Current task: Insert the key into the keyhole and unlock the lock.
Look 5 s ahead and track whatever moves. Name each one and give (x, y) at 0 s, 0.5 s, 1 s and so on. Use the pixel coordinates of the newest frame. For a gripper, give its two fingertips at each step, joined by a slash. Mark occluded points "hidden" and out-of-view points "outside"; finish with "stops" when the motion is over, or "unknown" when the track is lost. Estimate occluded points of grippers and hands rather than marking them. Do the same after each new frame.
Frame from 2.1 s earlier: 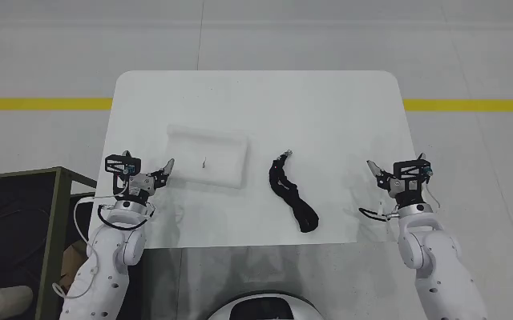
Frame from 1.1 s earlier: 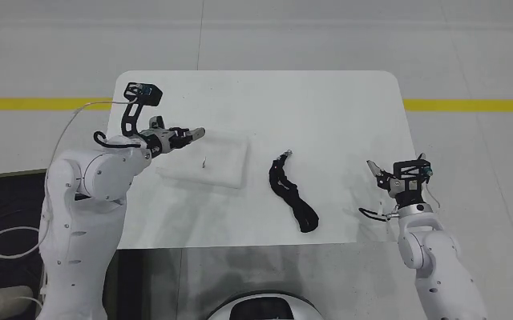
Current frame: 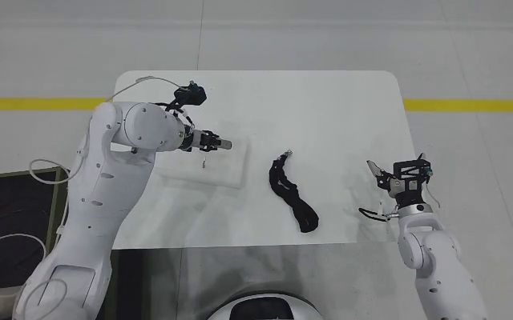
small silver key: (204, 163) (204, 163) (204, 163) (204, 163) (204, 162) (204, 162) (197, 149) (191, 137) (188, 130) stops
robot's left gripper: (189, 140)/(233, 145) (192, 154)/(226, 165) (199, 159)/(211, 163) (200, 160)/(206, 162) (198, 156)/(207, 159) (205, 157)/(205, 157) (198, 140)/(198, 140) (187, 122)/(187, 121) stops
robot's right gripper: (367, 163)/(420, 156) (367, 163)/(420, 156) (367, 163)/(420, 156) (367, 163)/(420, 156) (367, 163)/(420, 156) (367, 163)/(420, 156) (367, 163)/(420, 156) (367, 163)/(420, 156) (327, 163)/(369, 150) (273, 176)/(310, 164) (258, 201)/(276, 190)

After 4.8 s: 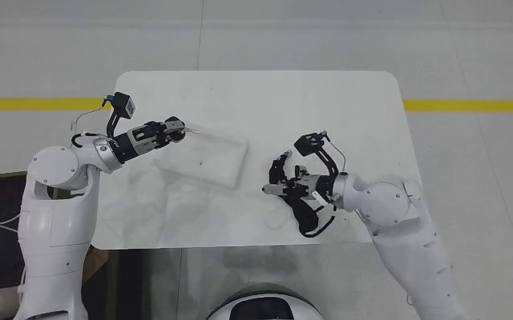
small silver key: (188, 130) (188, 130) (188, 130) (188, 130) (188, 130) (188, 130) (187, 129) (202, 123) (231, 119) (253, 133) (258, 130)
black chain lock with silver cylinder: (293, 193) (295, 194) (297, 194) (298, 194) (299, 193) (299, 191) (297, 184) (297, 170) (304, 161) (308, 165) (313, 159)
robot's left gripper: (184, 123)/(184, 123) (184, 123)/(184, 123) (184, 123)/(184, 123) (184, 123)/(184, 123) (184, 123)/(184, 123) (184, 123)/(184, 123) (184, 123)/(184, 123) (186, 107)/(186, 106) (221, 112)/(221, 111) (250, 128)/(250, 128) (251, 125)/(250, 124)
robot's right gripper: (264, 191)/(294, 176) (242, 180)/(266, 181) (258, 158)/(290, 165) (264, 164)/(303, 162) (279, 162)/(293, 161) (279, 168)/(280, 168) (290, 155)/(290, 155) (294, 147)/(294, 147) (317, 134)/(315, 135) (309, 146)/(308, 147) (315, 142)/(315, 143)

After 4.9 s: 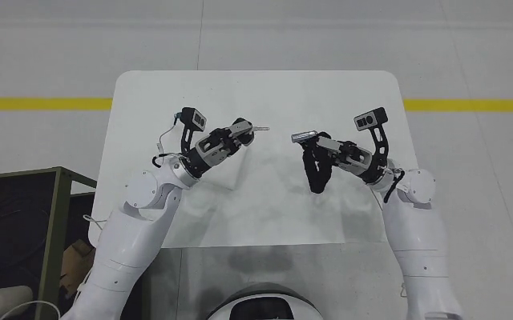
small silver key: (256, 129) (262, 133) (268, 137) (271, 138) (273, 139) (276, 140) (278, 142) (279, 143) (276, 148) (274, 152) (275, 154)
black chain lock with silver cylinder: (314, 158) (309, 159) (303, 160) (302, 161) (301, 162) (301, 163) (301, 165) (306, 165) (306, 168) stops
robot's left gripper: (250, 123)/(250, 122) (259, 132)/(259, 131) (261, 132)/(261, 131) (263, 133)/(263, 132) (265, 133)/(265, 133) (267, 134)/(267, 134) (272, 138)/(272, 138) (267, 142)/(259, 131) (266, 157)/(265, 150) (271, 153)/(271, 153) (274, 155)/(274, 155)
robot's right gripper: (315, 141)/(314, 142) (311, 139)/(310, 139) (307, 141)/(306, 141) (305, 142)/(304, 142) (304, 143)/(304, 143) (303, 145)/(302, 145) (301, 147)/(300, 147) (311, 140)/(310, 140) (309, 145)/(308, 146) (302, 151)/(301, 151) (300, 152)/(300, 152)

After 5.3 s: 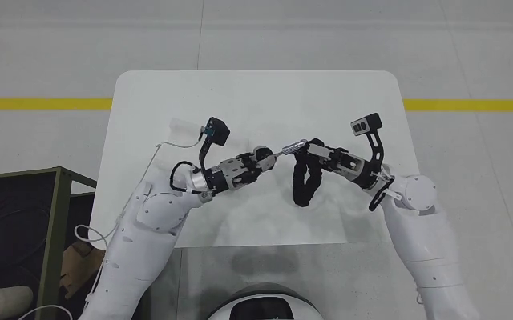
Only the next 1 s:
robot's left gripper: (275, 156)/(275, 156) (278, 160)/(278, 161) (266, 147)/(269, 150)

